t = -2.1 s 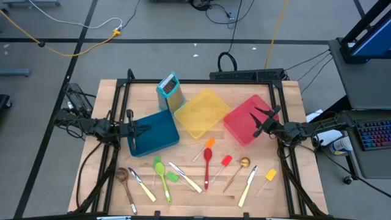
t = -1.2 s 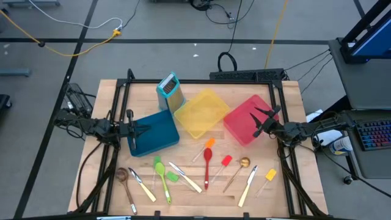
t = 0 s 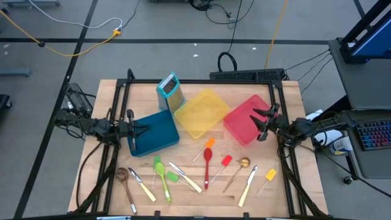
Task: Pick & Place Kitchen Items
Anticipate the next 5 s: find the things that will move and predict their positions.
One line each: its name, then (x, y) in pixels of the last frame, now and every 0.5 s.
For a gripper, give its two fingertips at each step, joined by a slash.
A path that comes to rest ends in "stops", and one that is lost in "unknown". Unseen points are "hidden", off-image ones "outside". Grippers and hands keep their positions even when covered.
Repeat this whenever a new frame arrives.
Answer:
robot's left gripper: (151, 127)/(151, 128) (151, 127)/(151, 128) (151, 127)/(151, 128) (151, 126)/(151, 128) (150, 123)/(150, 124) (150, 122)/(150, 123) (151, 128)/(150, 134) (169, 139)/(169, 146) (186, 151)/(185, 158) (183, 155)/(184, 161) (185, 160)/(187, 164)
robot's right gripper: (250, 116)/(253, 110) (250, 116)/(253, 110) (250, 116)/(253, 110) (250, 116)/(253, 110) (250, 116)/(253, 110) (259, 108)/(262, 102) (248, 127)/(248, 120) (237, 139)/(236, 132) (225, 150)/(223, 143) (220, 152)/(218, 145) (220, 152)/(219, 145)

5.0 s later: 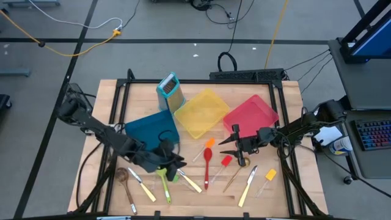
green spoon: (163, 182) (163, 182) (163, 182) (163, 182) (163, 181) (163, 178) (169, 169) (168, 153) (164, 145) (161, 140) (159, 136)
robot's left gripper: (185, 160)/(187, 164) (175, 167)/(179, 171) (167, 181)/(172, 183) (159, 181)/(165, 182) (156, 177)/(161, 178) (160, 174)/(161, 174) (170, 167)/(171, 167) (166, 147)/(167, 148) (165, 131)/(165, 132) (153, 130)/(153, 132) (158, 133)/(159, 135)

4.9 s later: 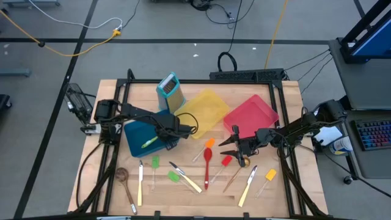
brown wooden spoon: (126, 189) (126, 189) (126, 189) (126, 189) (126, 189) (126, 189) (128, 189) (130, 189) (132, 189) (137, 182) (149, 162)
robot's left gripper: (158, 133)/(160, 135) (152, 133)/(154, 136) (155, 151)/(159, 154) (140, 180)/(145, 181) (135, 193)/(140, 194) (125, 193)/(130, 194) (123, 191)/(128, 192) (129, 191)/(133, 192) (132, 189)/(133, 189) (135, 184)/(136, 184) (150, 165)/(151, 165)

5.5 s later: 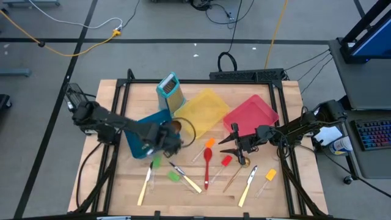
brown wooden spoon: (163, 137) (158, 131) (151, 135) stops
robot's left gripper: (161, 138)/(162, 139) (153, 127)/(153, 128) (145, 137)/(146, 138) (148, 136)/(150, 139) (158, 127)/(161, 130) (176, 126)/(178, 131) (188, 125)/(191, 129) (194, 120)/(197, 125) (179, 132)/(181, 136) (173, 130)/(175, 135) (167, 134)/(169, 138)
robot's right gripper: (220, 151)/(218, 144) (220, 151)/(218, 145) (220, 151)/(218, 145) (220, 151)/(218, 144) (220, 151)/(218, 144) (219, 151)/(218, 144) (220, 150)/(218, 143) (220, 150)/(218, 143) (221, 156)/(219, 149) (206, 167)/(202, 160) (207, 172)/(201, 164)

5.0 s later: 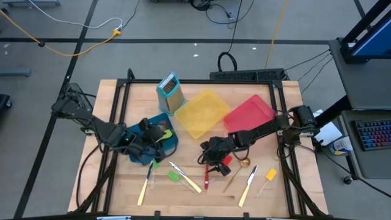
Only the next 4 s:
red spoon: (207, 167) (207, 167) (207, 167) (205, 166) (205, 167) (203, 163) (197, 149) hidden hidden
robot's left gripper: (167, 134)/(169, 138) (167, 134)/(169, 138) (167, 133)/(169, 138) (166, 133)/(169, 138) (166, 133)/(169, 138) (168, 133)/(170, 138) (177, 134)/(179, 138) (190, 141)/(191, 146) (192, 140)/(193, 144)
robot's right gripper: (207, 172)/(201, 164) (210, 171)/(204, 165) (207, 168)/(203, 163) (206, 169)/(204, 167) (206, 168)/(205, 167) (203, 163)/(202, 162) (197, 148)/(197, 147) (195, 147)/(195, 145) (195, 143)/(195, 142)

